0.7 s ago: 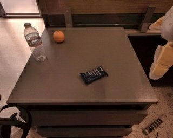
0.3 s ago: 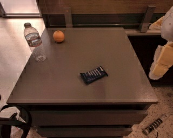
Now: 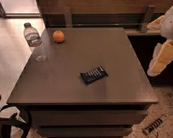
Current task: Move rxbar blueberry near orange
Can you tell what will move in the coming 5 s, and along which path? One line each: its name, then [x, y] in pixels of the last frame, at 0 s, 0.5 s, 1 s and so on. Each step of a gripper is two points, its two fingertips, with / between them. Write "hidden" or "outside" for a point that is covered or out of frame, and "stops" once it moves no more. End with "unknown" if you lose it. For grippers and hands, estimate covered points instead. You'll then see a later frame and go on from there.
robot gripper: [147, 27]/[149, 74] [137, 34]/[139, 74] [126, 41]/[128, 77] [116, 46]/[118, 80] [108, 48]/[110, 82] [105, 51]/[107, 83] [102, 55]/[104, 86] [100, 59]/[100, 91] [97, 61]/[98, 91] [94, 64]/[95, 87] [93, 67]/[93, 82]

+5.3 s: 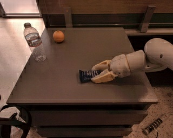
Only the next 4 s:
dark blue rxbar snack bar: [94, 76] [98, 66] [100, 49] [97, 42] [94, 35] [88, 32] [79, 35] [75, 36] [75, 36]
robot gripper: [92, 69]/[92, 80] [97, 60]/[96, 69] [102, 43]/[99, 50] [99, 37]/[96, 44] [96, 31]/[92, 37] [91, 28]/[87, 33] [81, 32]/[78, 37] [78, 33]/[74, 39] [77, 33]/[73, 39]

